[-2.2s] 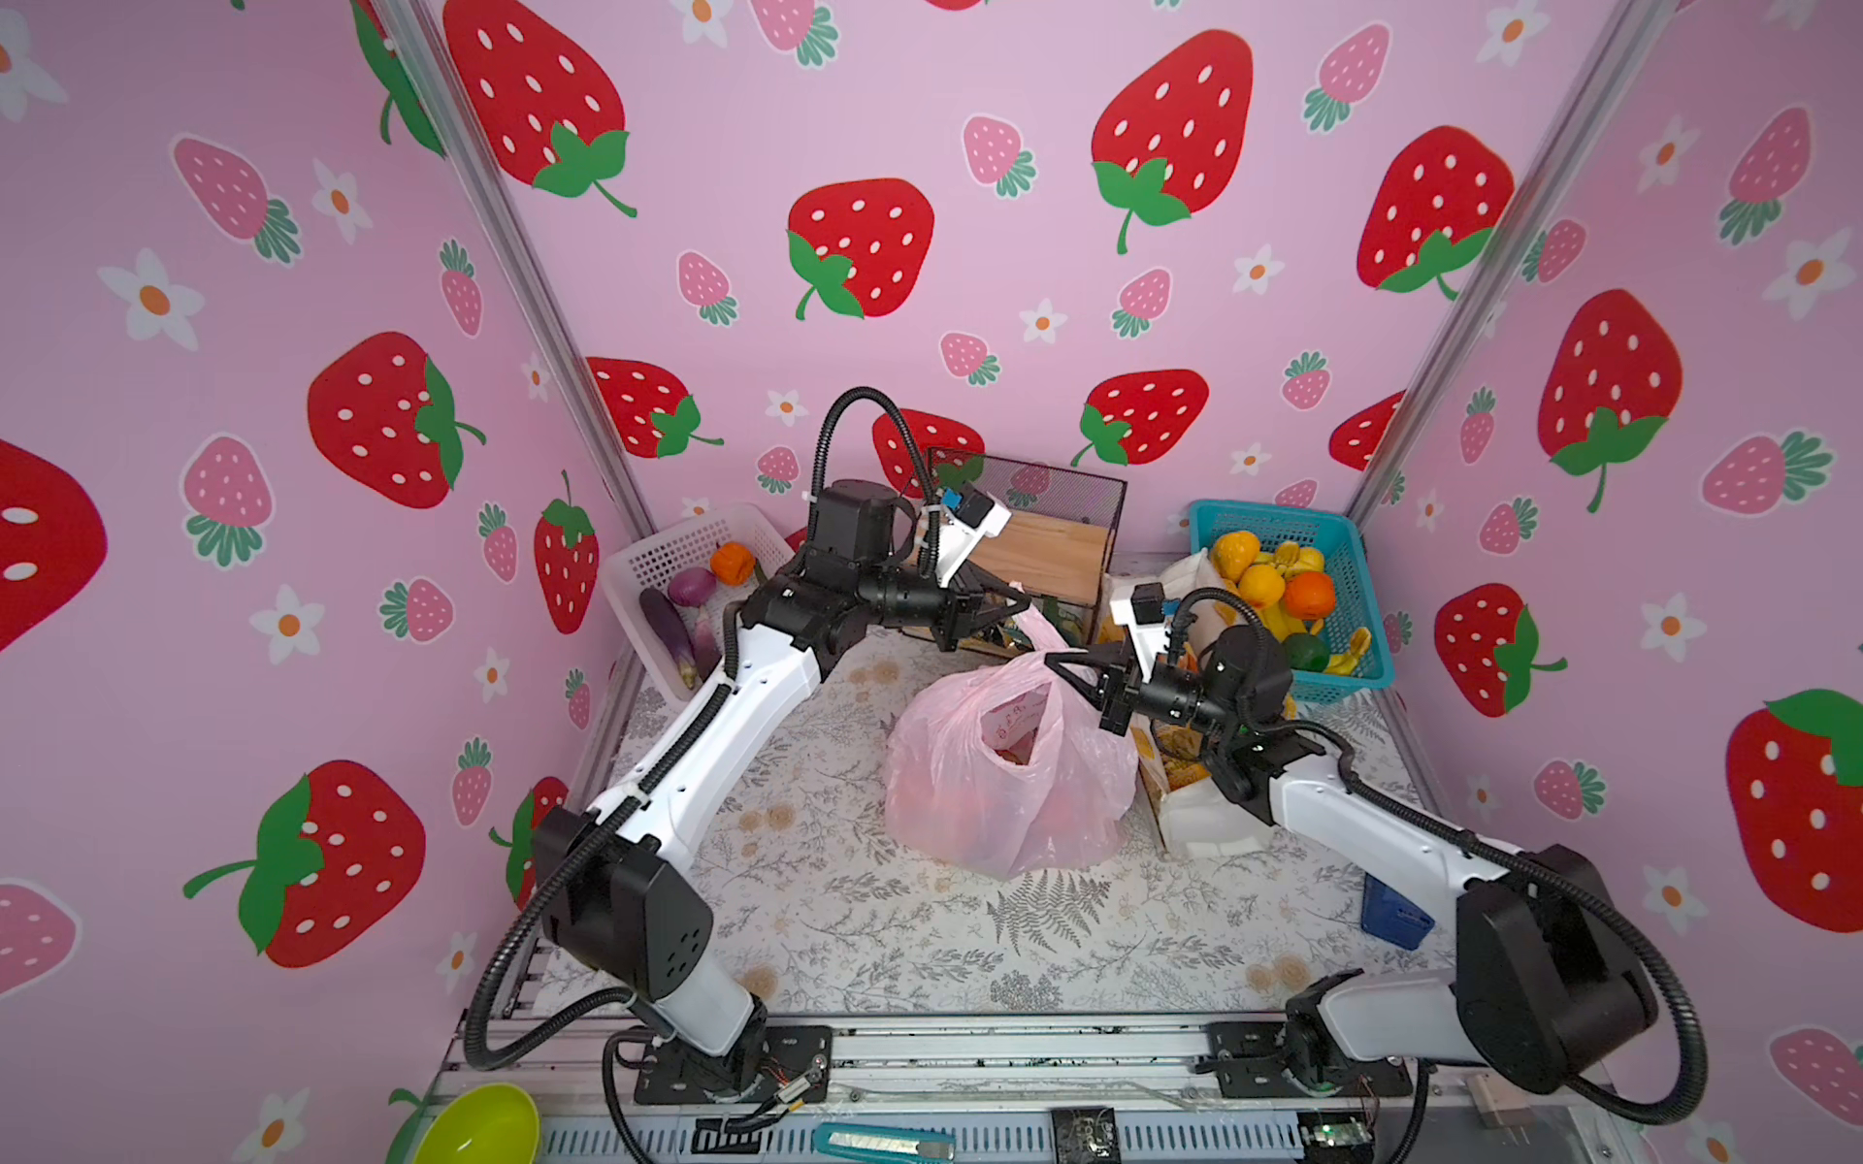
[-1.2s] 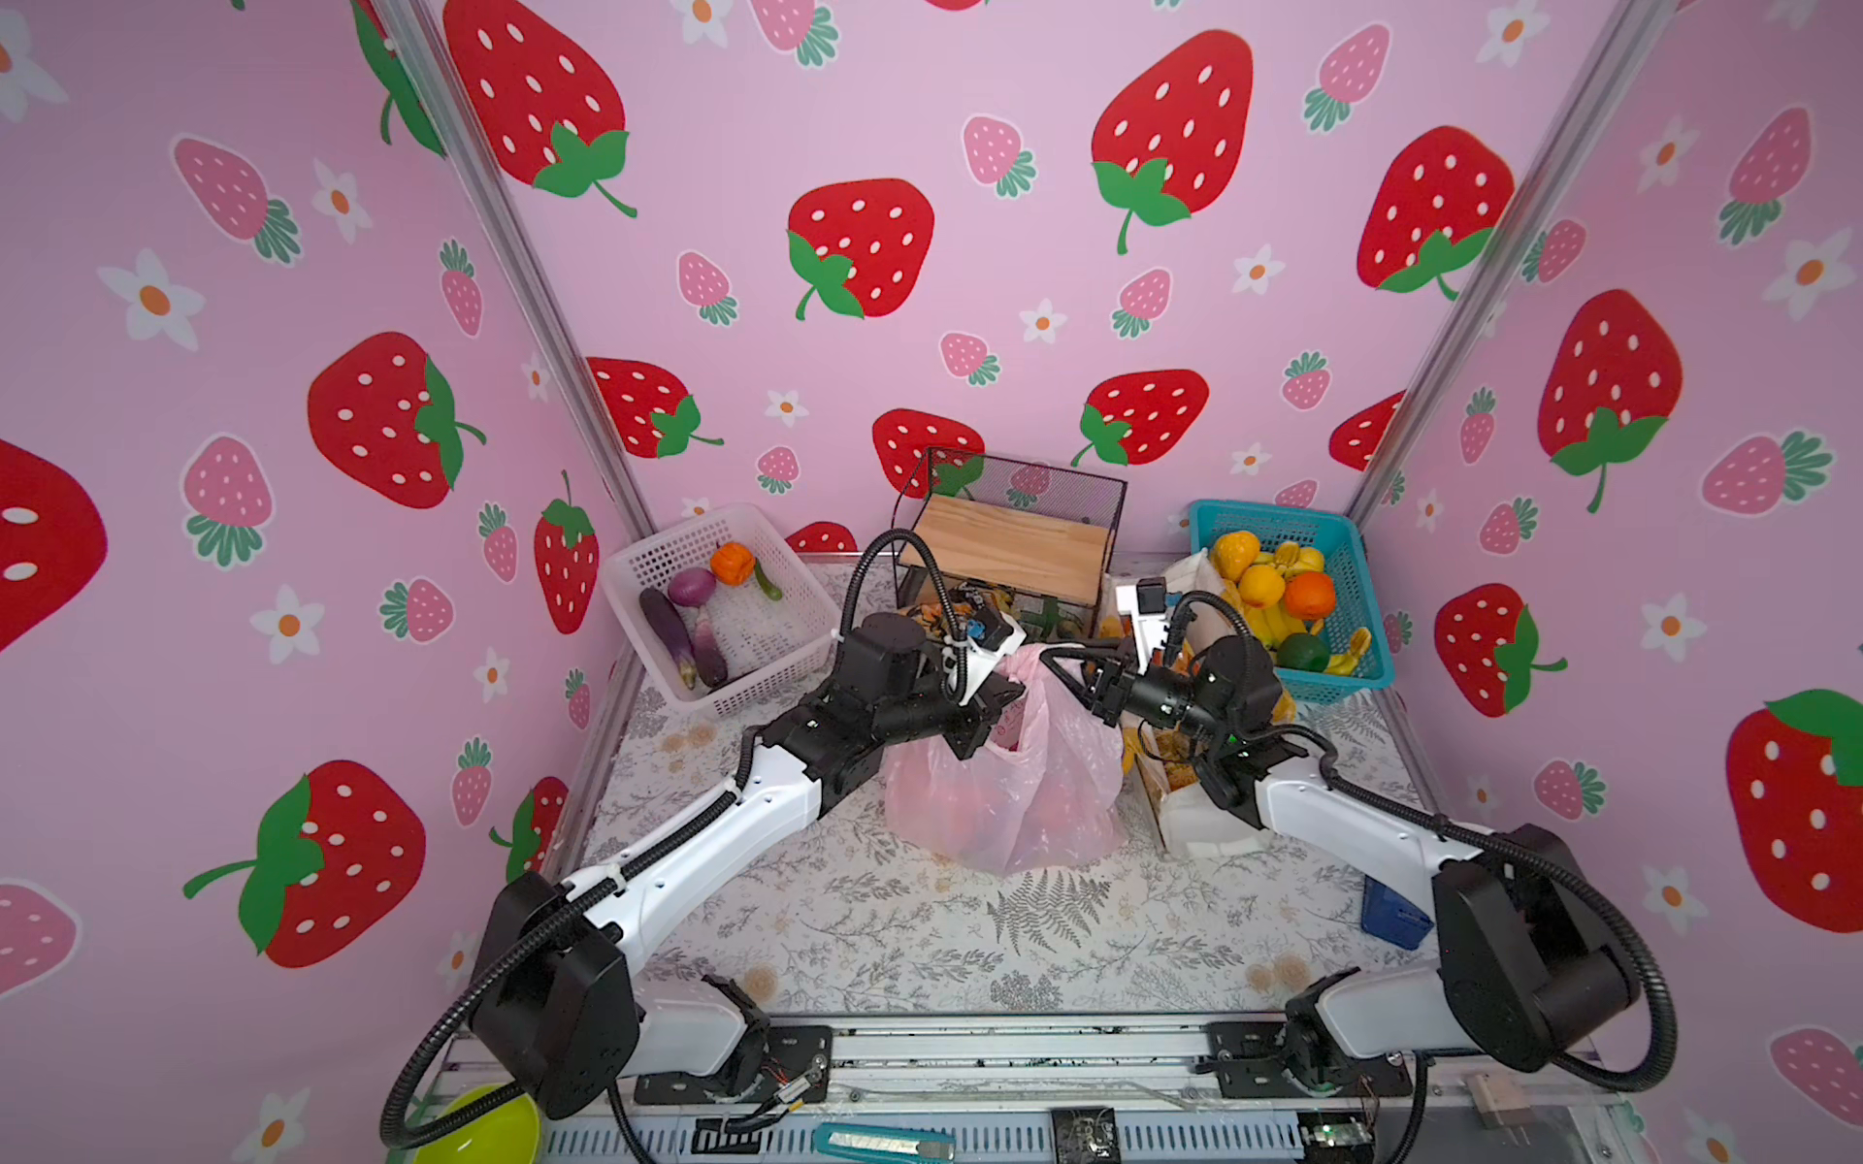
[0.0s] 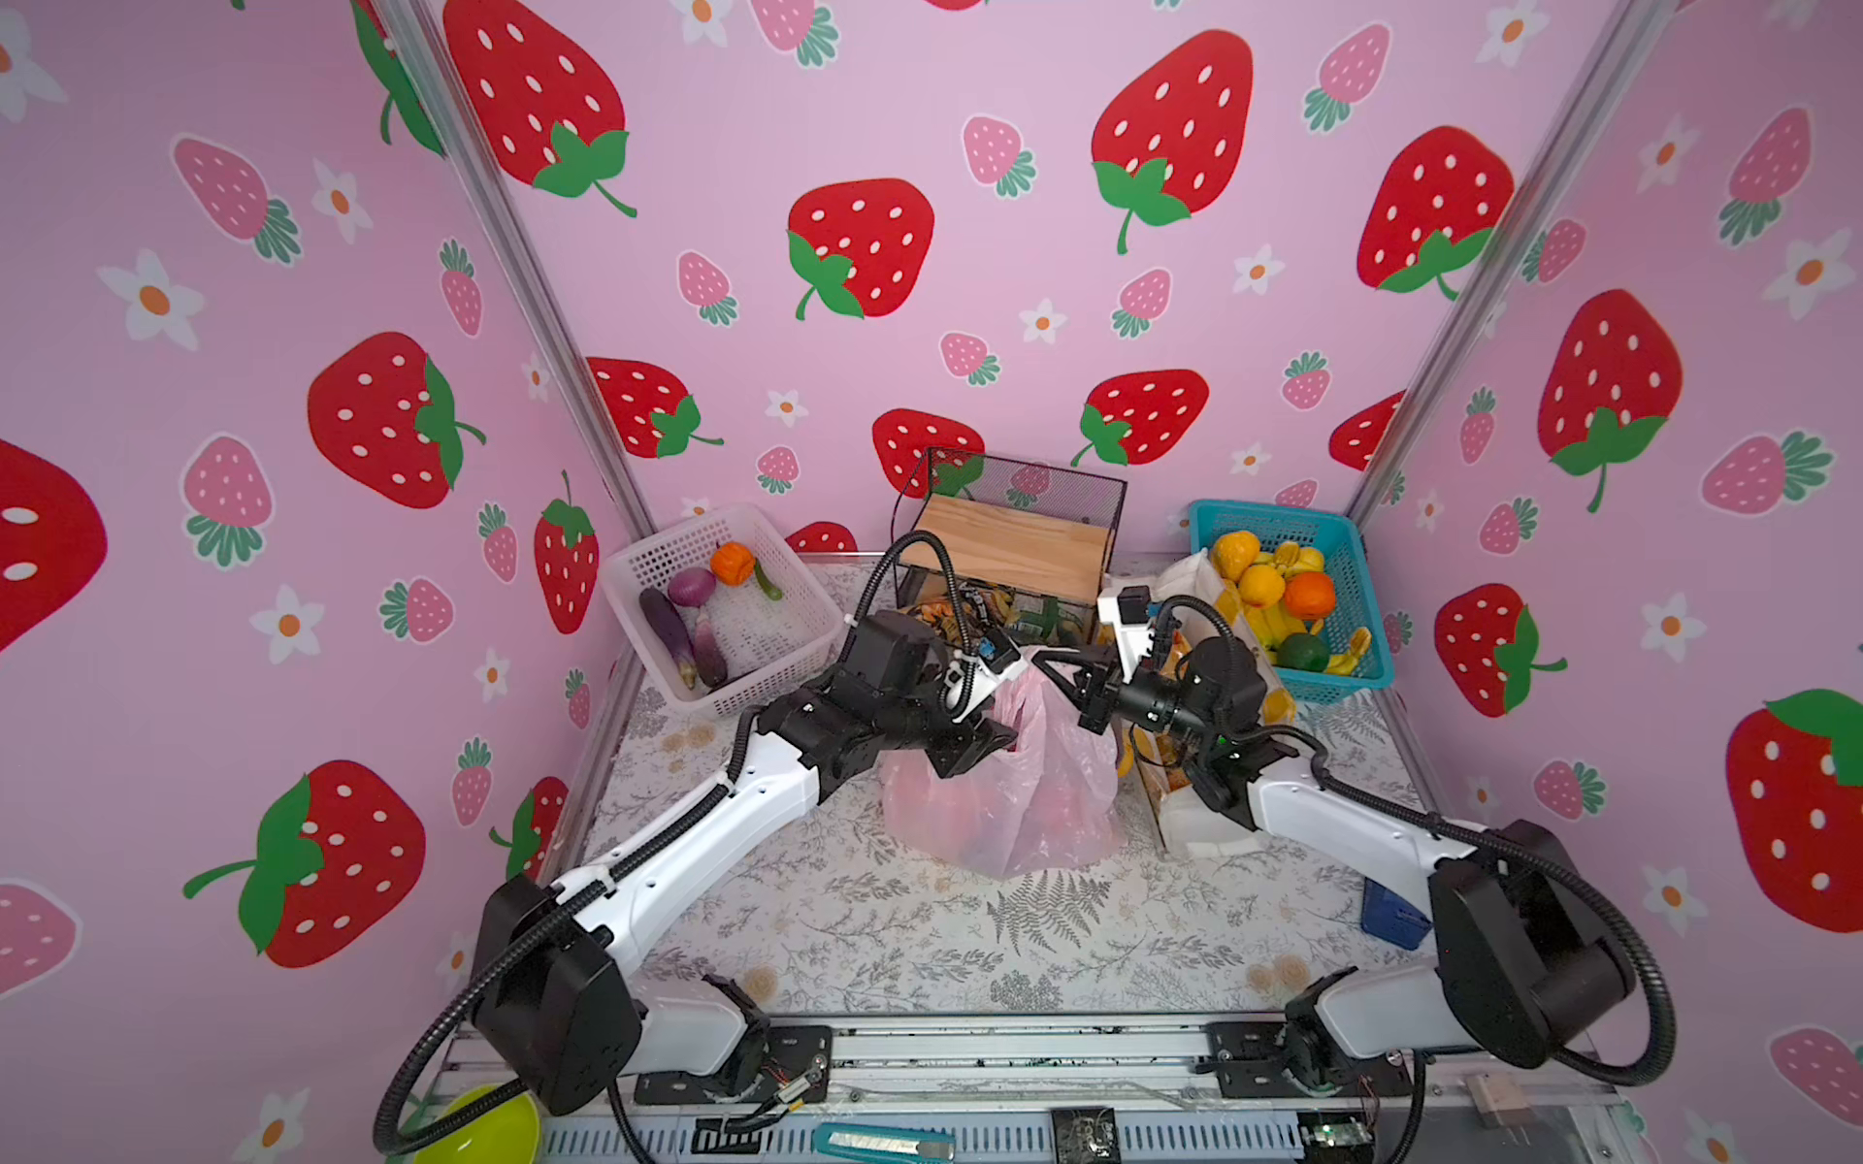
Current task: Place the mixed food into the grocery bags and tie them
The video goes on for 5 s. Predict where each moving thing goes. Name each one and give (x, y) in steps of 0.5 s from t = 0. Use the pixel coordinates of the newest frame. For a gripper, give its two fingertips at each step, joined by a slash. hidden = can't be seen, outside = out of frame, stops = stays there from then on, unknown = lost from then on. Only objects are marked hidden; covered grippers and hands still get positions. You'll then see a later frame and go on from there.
robot's left gripper: (995, 705)/(1014, 737) (977, 641)/(1006, 693) (997, 661)/(1016, 697) (1006, 662)/(1019, 689) (1008, 661)/(1022, 696) (990, 644)/(1010, 697) (1007, 669)/(1021, 704) (1010, 678)/(1013, 683) (1014, 683)/(1014, 683) (1013, 690)/(1013, 690) (998, 692)/(1001, 711)
robot's right gripper: (1033, 657)/(1033, 656) (1037, 658)/(1038, 657) (1033, 662)/(1033, 661) (1030, 663)/(1030, 662) (1027, 665)/(1028, 664) (1027, 667)/(1027, 667) (1026, 668)/(1026, 668) (1025, 672)/(1028, 667) (1018, 696)/(1034, 652) (1006, 691)/(1014, 669) (1013, 679)/(1014, 678)

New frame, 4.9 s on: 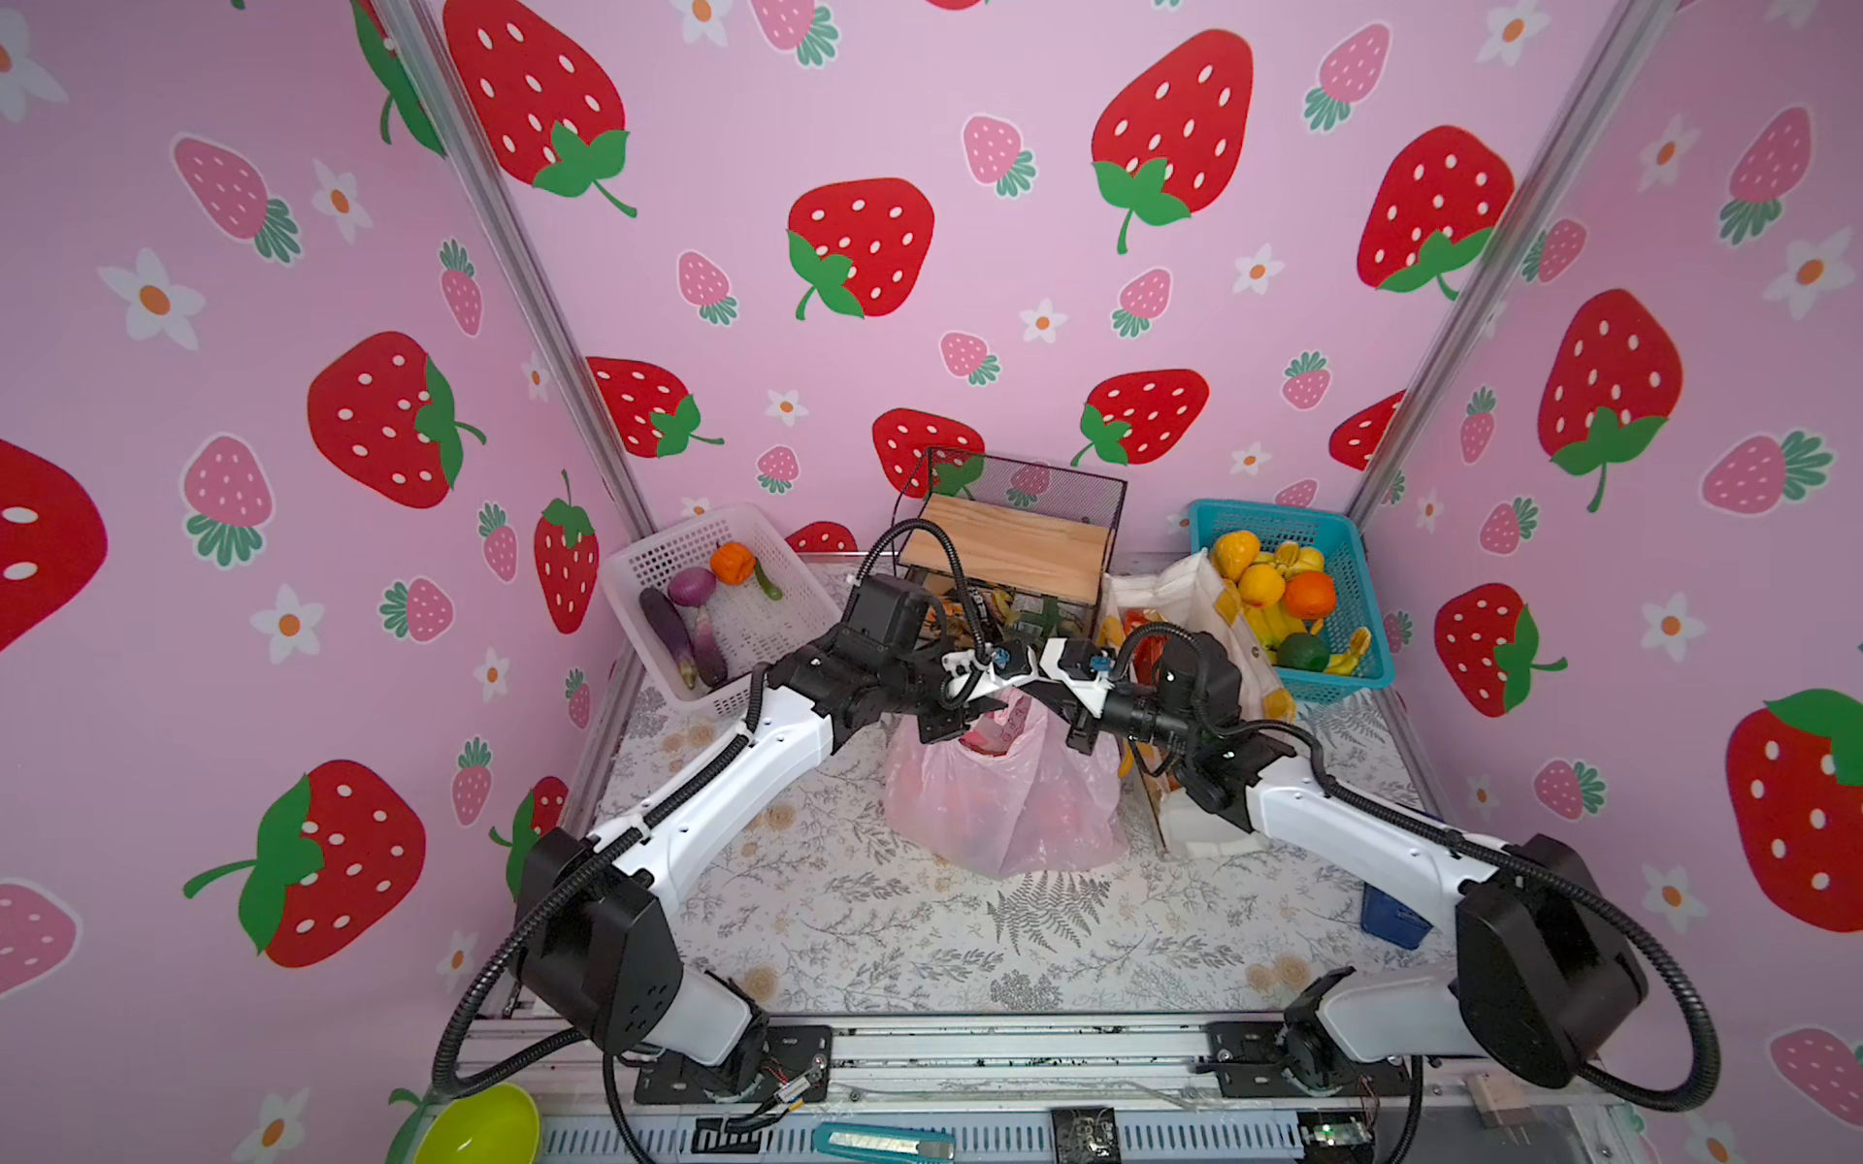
robot's left gripper: (1003, 689)/(1005, 707) (999, 677)/(1004, 696) (1000, 681)/(1001, 682) (1002, 674)/(1002, 675) (991, 678)/(996, 694) (975, 679)/(986, 702) (978, 708)/(985, 716) (947, 698)/(966, 723) (940, 660)/(952, 684) (969, 689)/(972, 718) (990, 686)/(994, 721)

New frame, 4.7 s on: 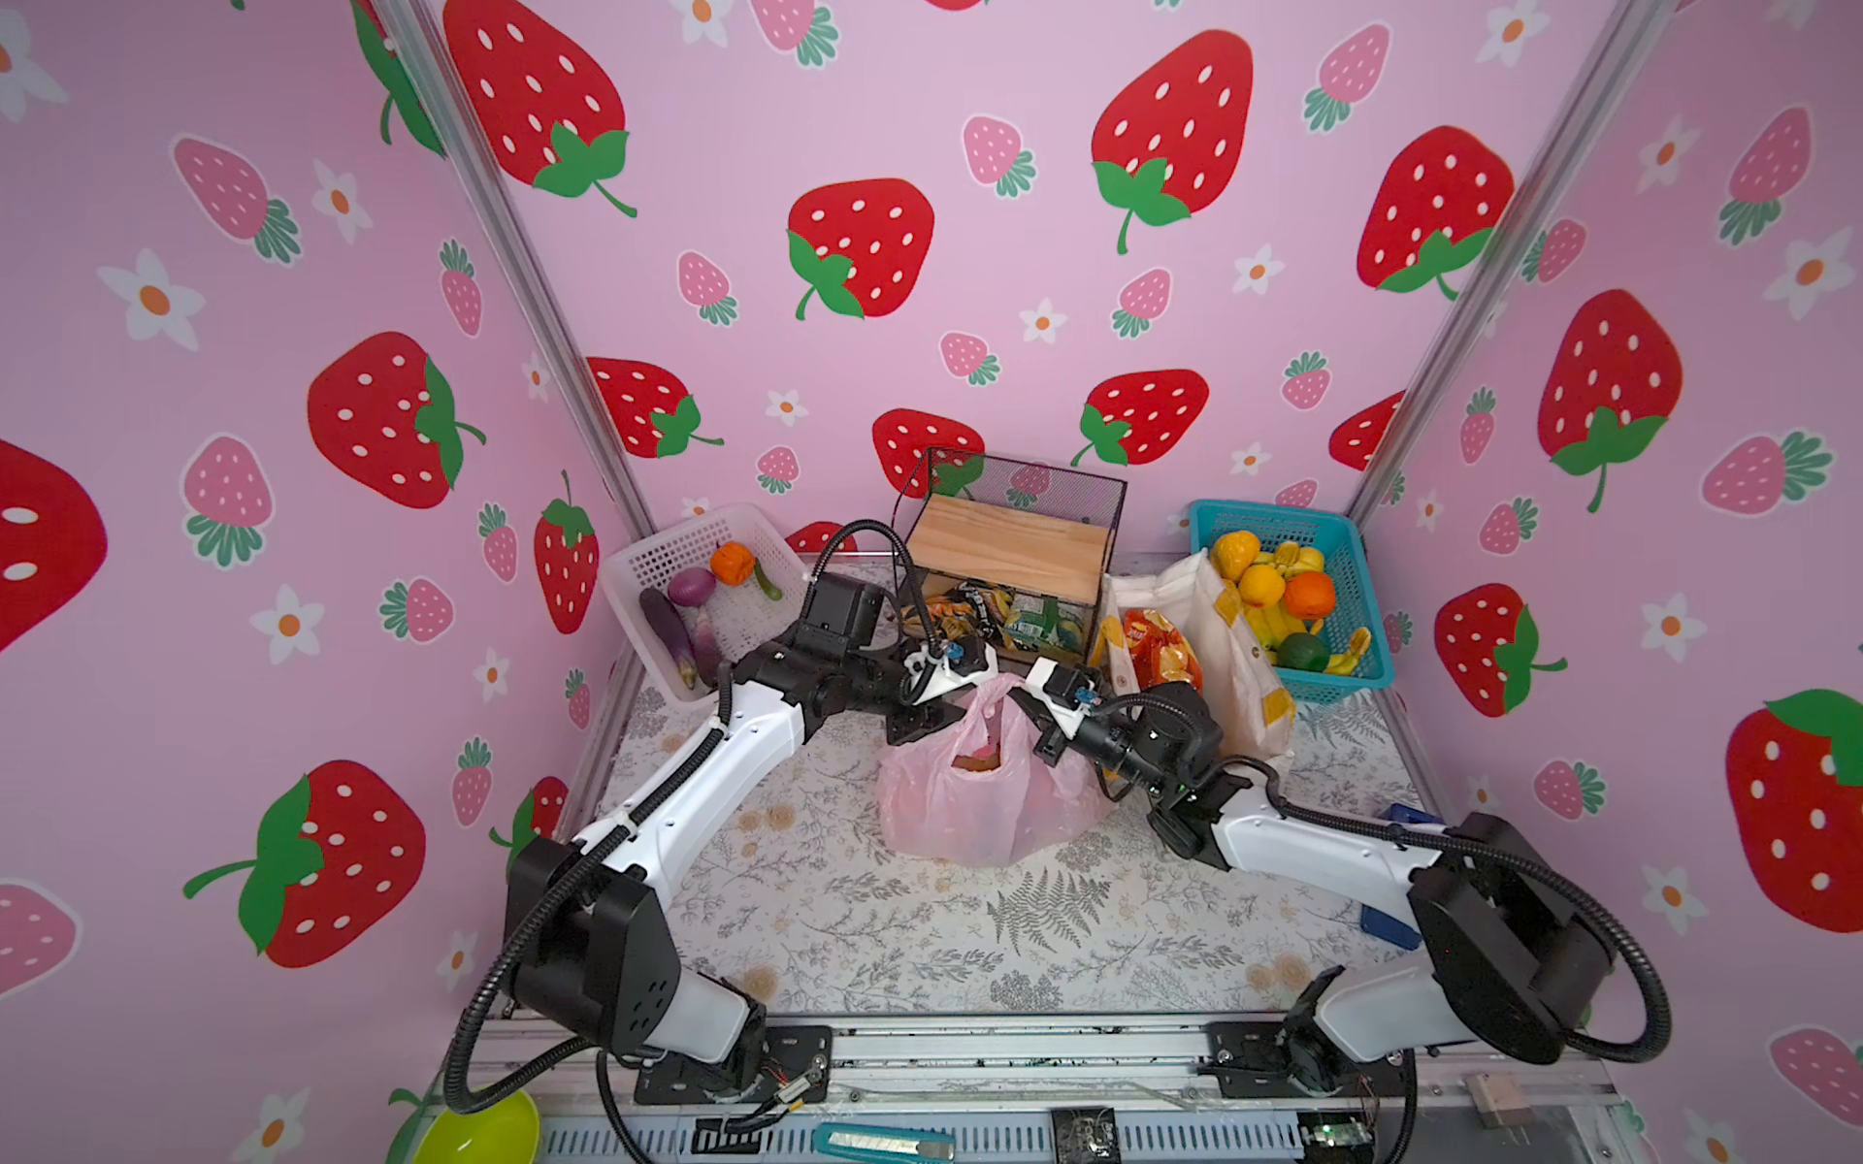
robot's left gripper: (977, 689)/(980, 719) (990, 689)/(995, 727) (993, 684)/(1002, 721) (988, 685)/(996, 710) (989, 696)/(990, 700) (977, 694)/(977, 695) stops
robot's right gripper: (993, 677)/(994, 676) (992, 679)/(993, 678) (990, 677)/(991, 677) (990, 677)/(991, 676) (990, 677)/(991, 676) (993, 675)/(994, 673) (991, 681)/(999, 669) (1026, 715)/(1066, 669) (1045, 729)/(1062, 708) (1022, 705)/(1038, 690) (1025, 684)/(1041, 671)

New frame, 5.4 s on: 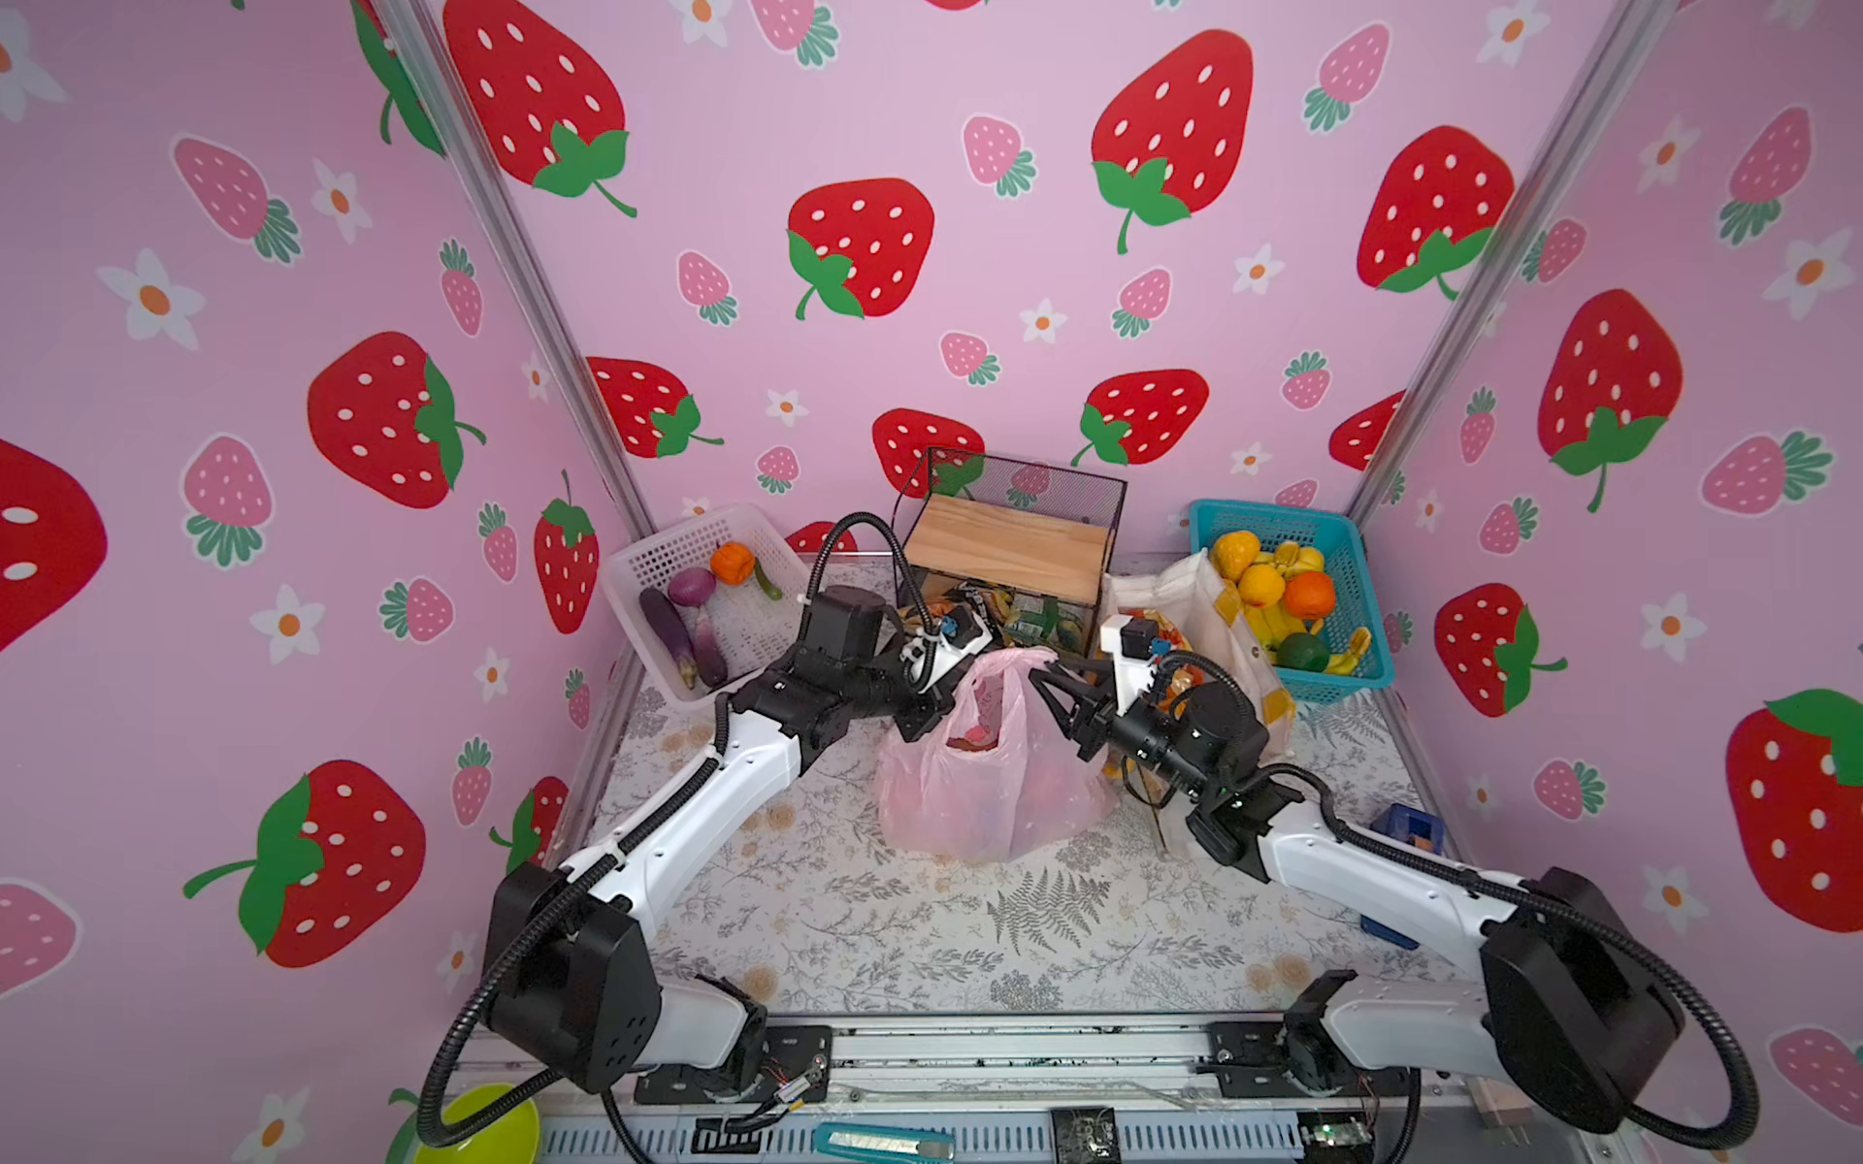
pink plastic bag: (993, 760) (993, 760) (993, 760) (993, 757) (992, 748) (988, 750) (984, 751) (984, 751) (972, 765) (975, 695) (1144, 576)
robot's left gripper: (973, 682)/(973, 683) (973, 685)/(973, 685) (973, 687)/(973, 687) (956, 665)/(956, 666) (892, 631)/(892, 631) (864, 668)/(864, 669) (812, 620)/(863, 637) (777, 627)/(849, 638) (772, 637)/(845, 648) (768, 630)/(835, 626) (901, 671)/(955, 662)
robot's right gripper: (1032, 671)/(1046, 659) (1037, 665)/(1050, 654) (1030, 663)/(1036, 658) (1047, 670)/(1048, 669) (1084, 705)/(1085, 704) (1113, 751)/(1114, 750) (1087, 712)/(1126, 676) (952, 698)/(991, 642) (943, 726)/(949, 717) (997, 637)/(998, 636) (1191, 540)/(1193, 540)

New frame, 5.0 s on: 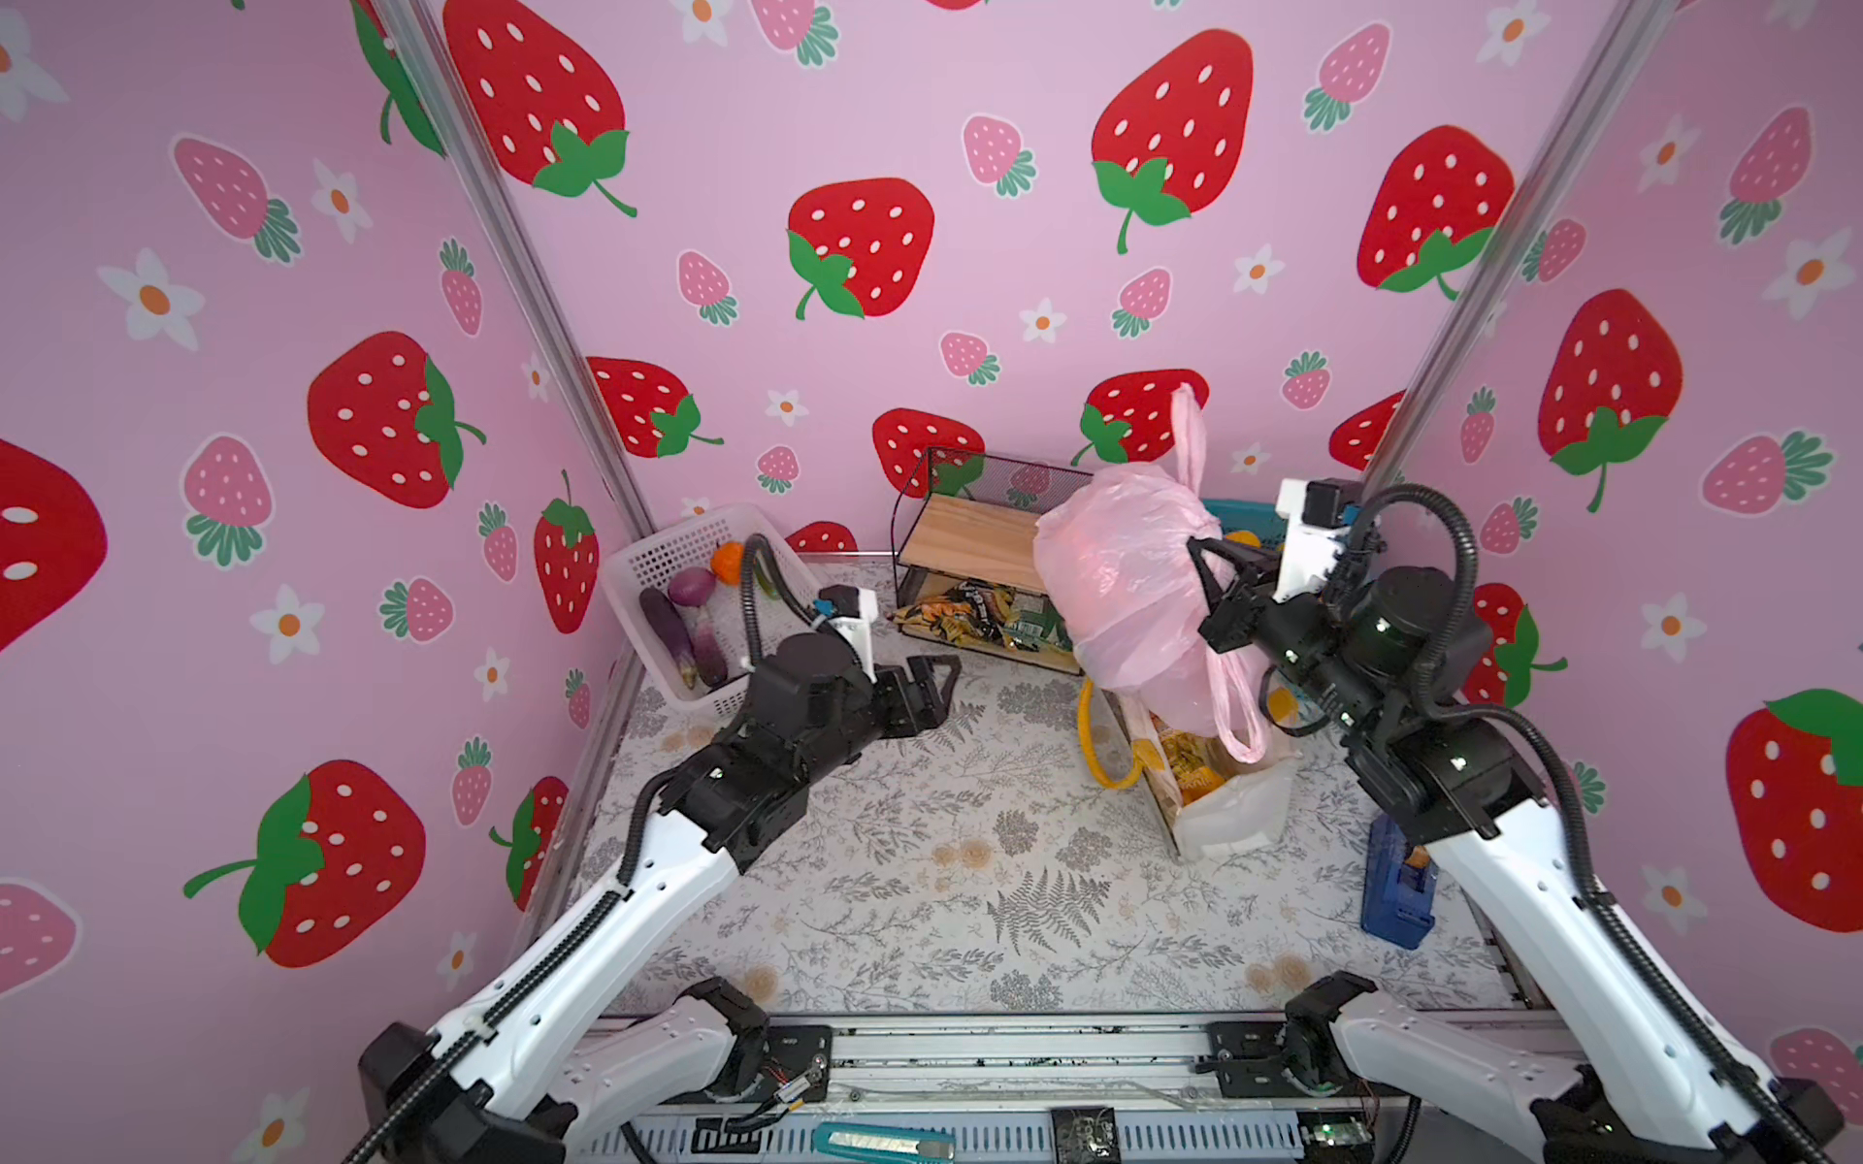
pink plastic bag: (1144, 576) (1182, 661) (1190, 658) (1183, 684) (1166, 709) (1153, 720) (1156, 727) (1159, 727) (1153, 730) (1148, 727) (1134, 724)
white tote bag with yellow handles: (1196, 716) (1196, 722) (1199, 726) (1189, 741) (1173, 755) (1161, 761) (1159, 768) (1161, 768) (1159, 768) (1154, 768) (1140, 765)
robot's left gripper: (901, 671)/(955, 662) (1078, 722)/(1125, 723) (1125, 740)/(1150, 738) (1131, 739)/(1133, 739) (1096, 765)/(1098, 765) (1096, 758)/(1098, 758) (1100, 754)/(1101, 754) (1096, 752)/(1098, 752) (1091, 752)/(1092, 752) stops
robot's right gripper: (1191, 540)/(1193, 540) (1214, 631)/(1216, 631) (1232, 631)/(1235, 631) (1184, 646)/(1186, 646) (1136, 709)/(1137, 709) (1173, 713)/(1175, 712) (1147, 732)/(1175, 728) (1115, 688)/(1153, 678) (1095, 724)/(1126, 716) (1139, 758)/(1185, 749) (1128, 742)/(1179, 733)

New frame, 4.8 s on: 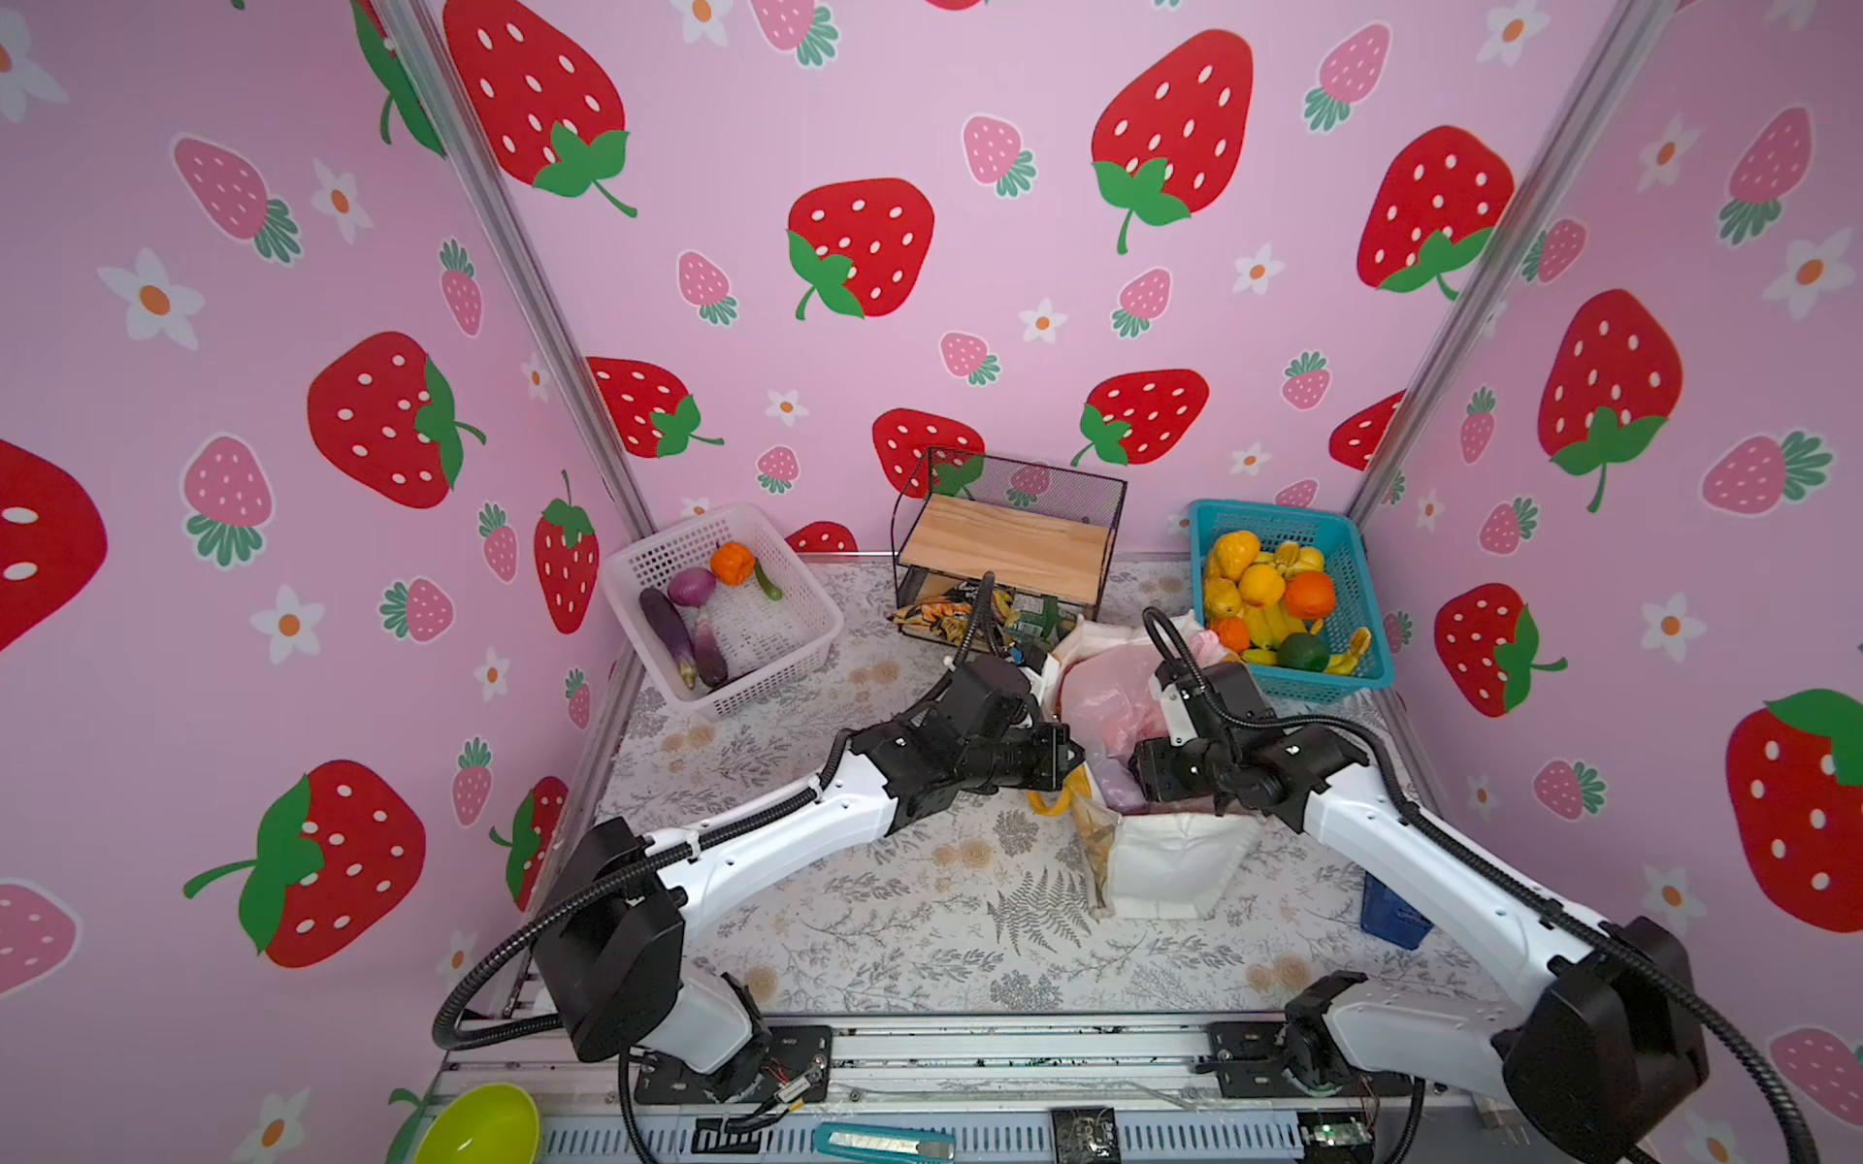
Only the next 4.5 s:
pink plastic bag: (1144, 727) (1119, 718) (1075, 708) (1032, 701) stops
white tote bag with yellow handles: (1150, 768) (1124, 761) (1081, 753) (1038, 748) stops
robot's left gripper: (1081, 754)/(1082, 754) (1066, 747)/(1068, 747) (974, 743)/(976, 743) (869, 712)/(939, 706) (714, 672)/(795, 660) (721, 718)/(792, 715) (722, 720)/(794, 719) (750, 726)/(816, 725) stops
robot's right gripper: (1129, 770)/(1168, 764) (1184, 634)/(1271, 627) (1199, 603)/(1285, 600) (1208, 616)/(1291, 620) (1246, 630)/(1328, 643) (1207, 707)/(1281, 708) (1224, 707)/(1299, 709) stops

